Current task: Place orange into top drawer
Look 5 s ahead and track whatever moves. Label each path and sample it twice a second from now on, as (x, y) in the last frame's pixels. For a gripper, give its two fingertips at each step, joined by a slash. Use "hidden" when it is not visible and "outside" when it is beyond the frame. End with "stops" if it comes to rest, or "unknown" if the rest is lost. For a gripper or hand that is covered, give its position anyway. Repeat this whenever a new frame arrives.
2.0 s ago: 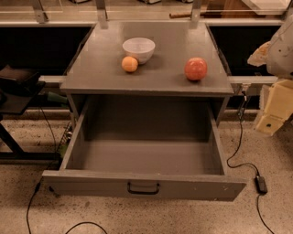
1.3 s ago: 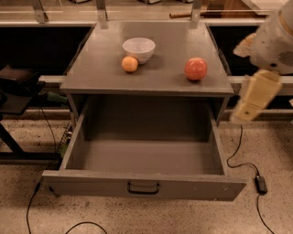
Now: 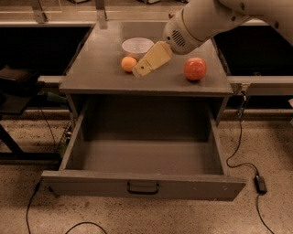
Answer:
robot gripper: (136, 74)/(170, 39) (135, 73)/(170, 39) (132, 69)/(170, 41) (129, 64)/(173, 46) (127, 59)/(174, 53) (123, 59)/(170, 56) (120, 57)/(167, 58) (114, 56)/(161, 60) (110, 56)/(158, 61) (107, 56)/(155, 63) (104, 58)/(152, 65)

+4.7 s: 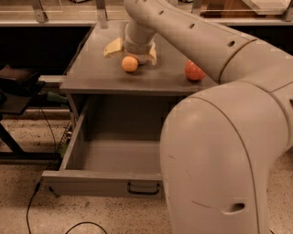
orange: (130, 64) (130, 64) (130, 64) (129, 64) (128, 63) (130, 62) (136, 65) (145, 72) (157, 84) (162, 102) (167, 121)
robot gripper: (106, 56)/(154, 64) (103, 59)/(152, 66) (102, 62)/(150, 69) (111, 65)/(142, 69) (116, 66)/(138, 68) (120, 65)/(140, 66) (127, 68)/(147, 68) (136, 75)/(157, 74) (148, 87)/(168, 85) (153, 106)/(173, 104) (158, 124)/(178, 123)

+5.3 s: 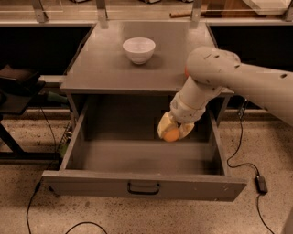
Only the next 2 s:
orange: (171, 133) (173, 142) (176, 146) (178, 149) (180, 150)
robot gripper: (162, 136)/(181, 136) (163, 144)/(184, 145) (166, 147)/(188, 149) (164, 147)/(194, 151) (155, 141)/(208, 149)

